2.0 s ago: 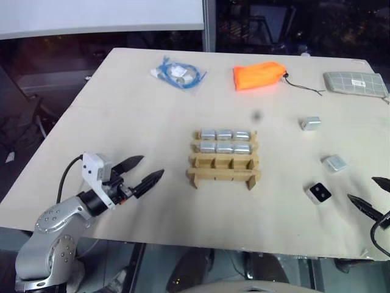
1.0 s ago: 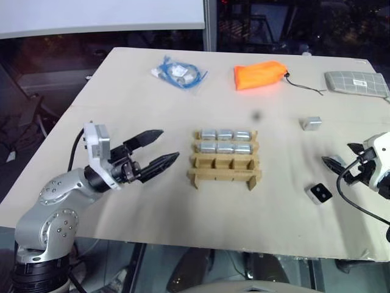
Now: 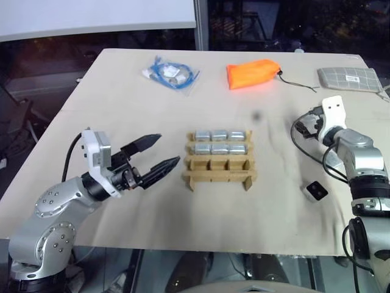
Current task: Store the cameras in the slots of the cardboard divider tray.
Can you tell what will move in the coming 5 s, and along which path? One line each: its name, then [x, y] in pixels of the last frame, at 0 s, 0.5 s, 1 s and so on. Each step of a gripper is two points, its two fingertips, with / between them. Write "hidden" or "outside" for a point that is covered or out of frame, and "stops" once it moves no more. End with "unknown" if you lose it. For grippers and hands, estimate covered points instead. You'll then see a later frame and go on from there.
small silver camera: [315, 192] [316, 192] [318, 192] [318, 192] [297, 176] [256, 154] [240, 150] [226, 147] [203, 151] [202, 160] [204, 161]
left gripper: [161, 135]/[180, 157] [173, 142]/[187, 168] [188, 149]/[195, 180] [188, 164]/[192, 200] [194, 156]/[202, 184] [213, 146]/[223, 157] [231, 147]/[236, 151] [220, 144]/[224, 149] [200, 145]/[201, 152] [200, 152]/[200, 162] [199, 151]/[198, 164]
right gripper: [295, 123]/[316, 112] [302, 157]/[323, 143] [311, 200]/[332, 183] [310, 202]/[332, 187] [291, 184]/[304, 170] [253, 165]/[261, 144] [238, 163]/[245, 139] [247, 170]/[260, 143] [268, 188]/[287, 155] [275, 193]/[297, 161] [276, 194]/[299, 163]

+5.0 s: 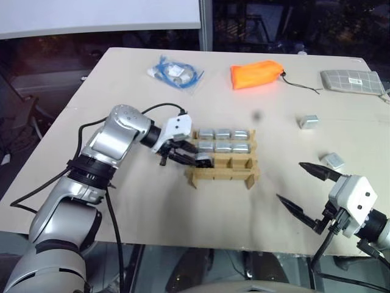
small silver camera: [333, 162] [330, 161] [336, 162] [338, 163] [335, 164] [301, 157] [260, 148] [235, 144] [223, 148] [221, 156] [218, 159]
left gripper: [199, 151]/[198, 164] [204, 128]/[209, 156] [190, 152]/[199, 185] [189, 153]/[197, 192] [192, 153]/[199, 190] [209, 144]/[217, 167] [228, 141]/[234, 150] [228, 139]/[233, 144] [218, 141]/[221, 150] [219, 149]/[219, 157] [221, 121]/[223, 144]
right gripper: [276, 194]/[299, 163] [306, 167]/[332, 153] [317, 162]/[339, 151] [320, 165]/[342, 153] [325, 168]/[342, 159] [291, 166]/[305, 149] [250, 162]/[260, 136] [243, 170]/[261, 138] [271, 186]/[293, 158] [277, 193]/[301, 167] [278, 162]/[306, 143]

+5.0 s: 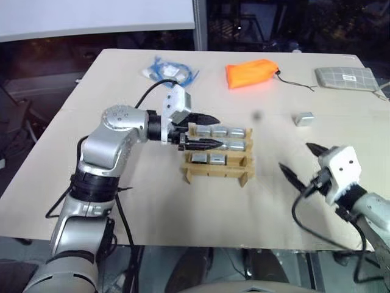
small silver camera: [304, 119] [307, 120] [305, 118] [301, 117] [301, 118] [300, 117] [299, 117] [296, 118] [296, 118] [295, 117] [291, 113]
left gripper: [221, 121]/[223, 144] [194, 137]/[208, 156] [189, 142]/[204, 161] [185, 147]/[200, 165] [182, 151]/[197, 169] [186, 148]/[201, 166] [190, 145]/[204, 164] [186, 153]/[199, 173] [184, 153]/[197, 173] [185, 151]/[198, 170] [185, 148]/[200, 167]
right gripper: [278, 162]/[306, 143] [292, 117]/[314, 107] [291, 118]/[313, 108] [299, 125]/[317, 111] [298, 127]/[313, 112] [294, 127]/[311, 111] [289, 126]/[310, 110] [287, 129]/[307, 113] [290, 127]/[307, 112] [288, 125]/[304, 112] [292, 118]/[300, 110]

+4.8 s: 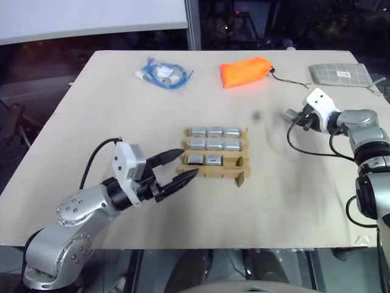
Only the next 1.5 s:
small silver camera: [292, 116] [289, 107] [250, 148] [241, 158]
left gripper: [185, 150]/[199, 169] [185, 145]/[200, 164] [169, 162]/[180, 184] [172, 161]/[185, 182]
right gripper: [292, 121]/[300, 113] [292, 113]/[299, 105] [254, 156]/[258, 144] [246, 165]/[249, 153]

